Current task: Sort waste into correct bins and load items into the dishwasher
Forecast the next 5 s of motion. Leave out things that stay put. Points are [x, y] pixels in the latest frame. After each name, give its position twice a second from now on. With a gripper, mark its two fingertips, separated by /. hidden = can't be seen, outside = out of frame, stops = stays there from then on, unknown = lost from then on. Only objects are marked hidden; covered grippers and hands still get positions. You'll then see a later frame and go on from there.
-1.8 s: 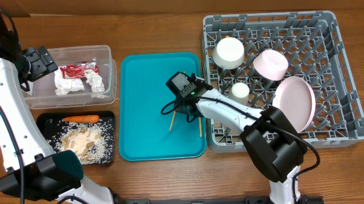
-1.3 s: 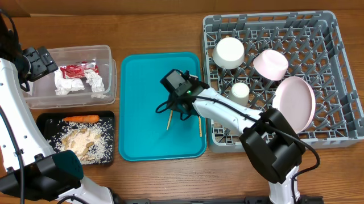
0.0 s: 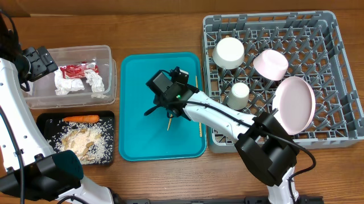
wooden chopstick: [175, 101] [175, 101] [175, 101] [175, 101] [175, 101] [175, 100] [180, 96] [218, 96] [248, 92] [260, 93] [264, 99]
robot's right gripper: [165, 96]/[170, 97] [170, 94]/[178, 96] [173, 92]/[181, 94] [176, 92]/[181, 94] [179, 93]/[180, 93] [180, 94]/[180, 94] [176, 84]/[176, 84] [223, 90]/[223, 90] [250, 87]/[250, 87] [266, 89]/[266, 89] [268, 95]/[268, 95]

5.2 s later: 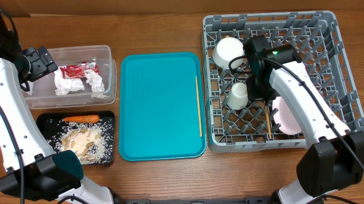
wooden chopstick: [265, 102] [262, 103] [272, 112] [283, 121] stops
robot's right gripper: [265, 97]/[265, 97] [261, 94]/[261, 94] [262, 96]/[262, 96] [265, 99]/[265, 99] [268, 109]/[282, 108] [282, 109]/[293, 109] [277, 117]/[289, 117] [281, 117]/[291, 118] [279, 120]/[286, 120] [280, 120]/[281, 120] [283, 113]/[283, 113]

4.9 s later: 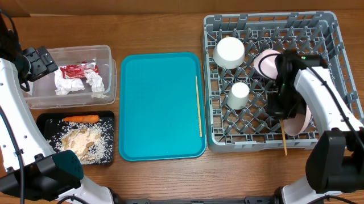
wooden chopstick: [282, 120] [278, 118] [275, 116] [271, 113] [271, 108] [270, 104] [268, 104] [263, 107] [257, 111] stops
robot's right gripper: [282, 117]/[282, 117] [281, 110]/[282, 110] [275, 112]/[276, 112] [270, 108]/[270, 108] [269, 104]/[269, 104] [267, 101]/[267, 101] [266, 98]/[268, 98] [265, 99]/[270, 99] [260, 100]/[273, 100] [208, 88]/[217, 88] [164, 99]/[180, 92]

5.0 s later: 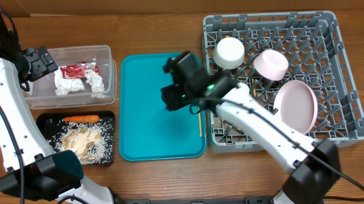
wooden chopstick: [198, 107] [198, 107] [198, 107] [185, 109] [186, 109] [186, 109] [186, 109] [182, 110] [181, 109] [182, 108] [183, 104]
robot's right gripper: [164, 99]/[180, 92] [183, 100]/[199, 96] [185, 99]/[200, 97] [181, 98]/[197, 97] [178, 104]/[194, 103] [170, 108]/[191, 108] [177, 111]/[188, 111] [181, 111]/[185, 111] [183, 109]/[183, 109] [182, 108]/[183, 108] [180, 100]/[180, 100]

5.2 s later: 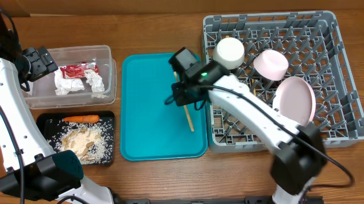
wooden chopstick: [184, 101] [232, 102] [271, 104] [269, 107] [267, 107] [262, 108] [258, 111] stops
robot's right gripper: [184, 96]/[184, 96] [249, 98]/[249, 98] [271, 104]/[271, 104] [270, 109]/[270, 109] [267, 107]/[267, 107] [262, 104]/[270, 103] [256, 100]/[268, 98] [236, 68]/[264, 66] [236, 68]/[264, 66] [238, 66]/[266, 63] [263, 59]/[299, 53]

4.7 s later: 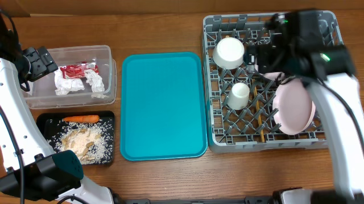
robot's right gripper: [246, 59]/[277, 56] [273, 65]/[313, 59] [296, 116]/[341, 107] [274, 119]/[311, 112] [264, 115]/[297, 108] [260, 114]/[292, 107] [257, 117]/[288, 112] [262, 116]/[293, 112] stops

